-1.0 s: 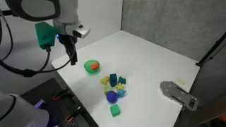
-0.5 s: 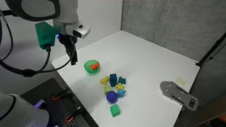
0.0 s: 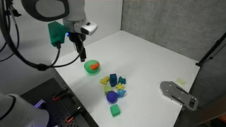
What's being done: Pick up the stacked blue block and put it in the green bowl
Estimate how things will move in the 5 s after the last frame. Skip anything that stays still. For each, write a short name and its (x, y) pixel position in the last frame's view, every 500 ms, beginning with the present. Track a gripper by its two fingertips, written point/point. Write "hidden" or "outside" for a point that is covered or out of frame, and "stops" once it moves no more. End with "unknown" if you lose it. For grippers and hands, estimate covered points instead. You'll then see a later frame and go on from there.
dark blue block: (113, 78) (113, 78) (113, 78) (113, 78) (113, 78) (113, 78) (113, 78) (113, 78) (114, 75) (107, 72) (99, 69)
gripper: (82, 62)/(78, 51) (93, 58)/(90, 49) (104, 62)/(101, 54) (109, 73)/(107, 65) (111, 81)/(109, 73) (112, 79)/(110, 71) (115, 81)/(113, 73) (114, 82)/(112, 76) (116, 79)/(114, 75) (107, 69)/(105, 66) (95, 64)/(93, 61)

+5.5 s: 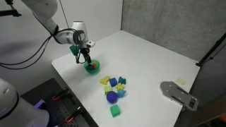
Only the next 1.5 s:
gripper: (90, 66)/(87, 62) (84, 65)/(81, 61) (87, 59)/(82, 54) (86, 50)/(80, 44)

